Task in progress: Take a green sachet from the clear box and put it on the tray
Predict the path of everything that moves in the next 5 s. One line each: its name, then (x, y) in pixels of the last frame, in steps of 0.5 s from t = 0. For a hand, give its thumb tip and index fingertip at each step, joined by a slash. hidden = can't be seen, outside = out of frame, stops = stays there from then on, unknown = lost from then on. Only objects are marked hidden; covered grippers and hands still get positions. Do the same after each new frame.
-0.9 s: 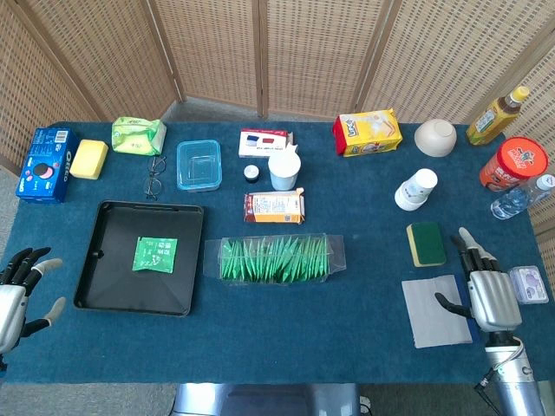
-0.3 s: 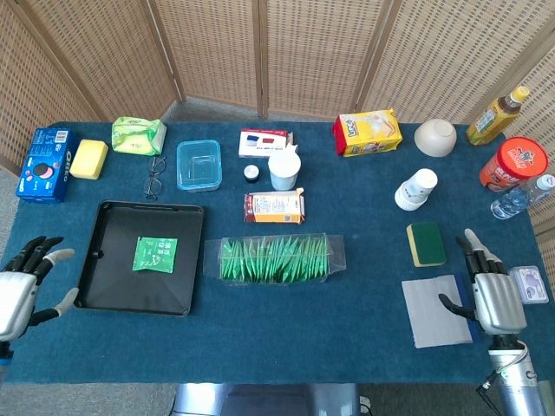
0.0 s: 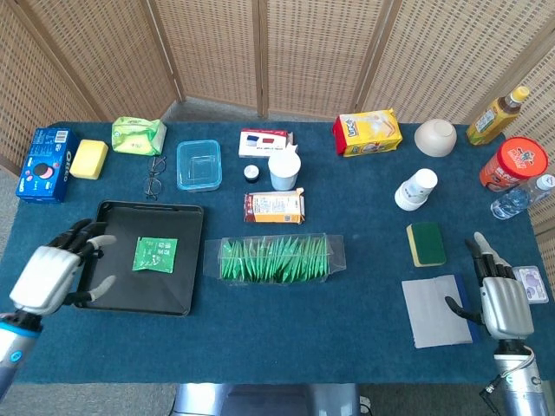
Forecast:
clear plastic box with hinged lid: (275, 259) (275, 259) (275, 259) (275, 259) (276, 258) (277, 252) (276, 246) stops
left robot hand: (114, 278)/(115, 239) (183, 272)/(194, 234) (201, 265)/(222, 231) (224, 255)/(241, 232) (234, 241)/(244, 224) (240, 226)/(245, 212) (238, 218)/(249, 195) (229, 215)/(246, 184) (208, 222)/(229, 190) (211, 266)/(238, 239) (249, 277)/(277, 259)
right robot hand: (447, 298)/(477, 233) (450, 297)/(483, 232) (454, 299)/(487, 233) (458, 302)/(492, 237) (457, 304)/(492, 240) (456, 305)/(491, 241) (456, 305)/(490, 241) (455, 304)/(489, 241) (452, 303)/(486, 239) (443, 301)/(473, 236) (446, 303)/(476, 238)

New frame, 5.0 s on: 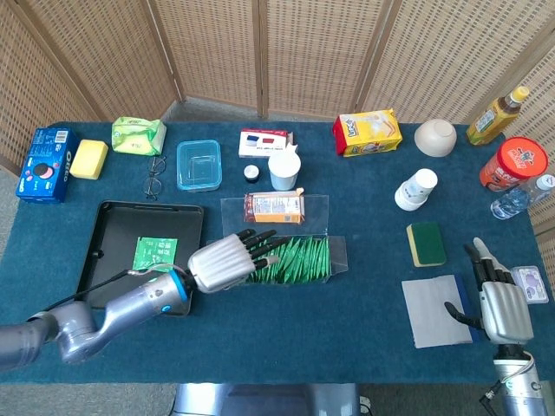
green sachet: (289, 260) (289, 260) (289, 260) (289, 260) (289, 260) (289, 259) (288, 257) (287, 252) (279, 237) (205, 218) (161, 224)
left robot hand: (249, 277)/(277, 259) (272, 271)/(298, 256) (282, 269)/(303, 256) (287, 265)/(301, 255) (289, 263)/(301, 254) (290, 261)/(302, 252) (290, 258)/(303, 249) (287, 255)/(299, 243) (269, 246)/(283, 229) (192, 236)/(200, 213) (153, 238)/(159, 215)
right robot hand: (446, 303)/(476, 238) (454, 305)/(487, 241) (457, 306)/(492, 243) (459, 307)/(495, 244) (460, 307)/(496, 245) (460, 307)/(496, 245) (460, 307)/(496, 244) (459, 306)/(495, 244) (458, 305)/(493, 243) (454, 301)/(487, 237) (443, 296)/(472, 232)

